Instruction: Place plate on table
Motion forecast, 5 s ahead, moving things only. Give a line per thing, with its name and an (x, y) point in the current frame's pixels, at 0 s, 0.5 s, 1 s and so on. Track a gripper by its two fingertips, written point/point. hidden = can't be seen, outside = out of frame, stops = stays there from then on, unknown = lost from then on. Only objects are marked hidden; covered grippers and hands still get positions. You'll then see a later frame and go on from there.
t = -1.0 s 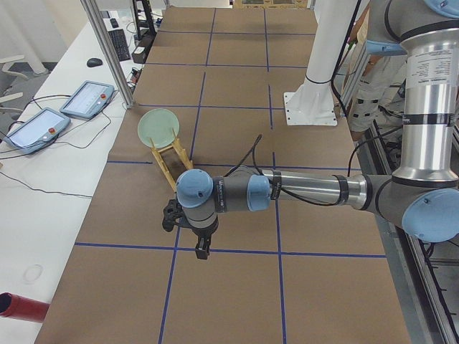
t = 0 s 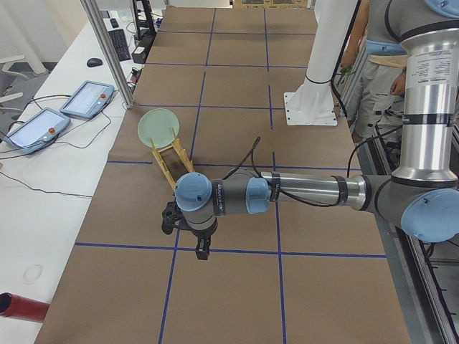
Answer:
pale green plate: (158, 128) (158, 128) (158, 128) (158, 128) (158, 128) (158, 128) (158, 128) (158, 128) (158, 128) (160, 126) (169, 110)
black robot gripper: (202, 259)/(204, 254) (191, 234)/(192, 229) (185, 201)/(189, 197) (168, 164)/(172, 161) (160, 144)/(165, 142) (157, 133)/(163, 130) (155, 125)/(162, 122) (154, 122)/(161, 119) (156, 121)/(160, 119) (158, 119)/(162, 117) (166, 102)/(170, 99)

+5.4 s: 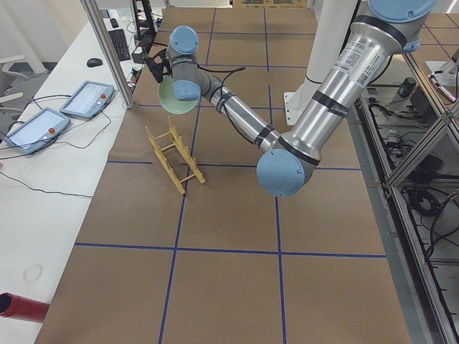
pale green plate: (178, 95) (202, 108) (225, 122) (237, 130) stops
black robot gripper: (174, 84)/(177, 82) (194, 98)/(198, 96) (215, 112)/(218, 110) (225, 118)/(228, 115) (214, 135)/(219, 133) (192, 179)/(196, 176) (170, 223)/(174, 219) (178, 234)/(182, 230) (188, 243)/(192, 239) (196, 250)/(199, 246) (201, 255)/(204, 251)

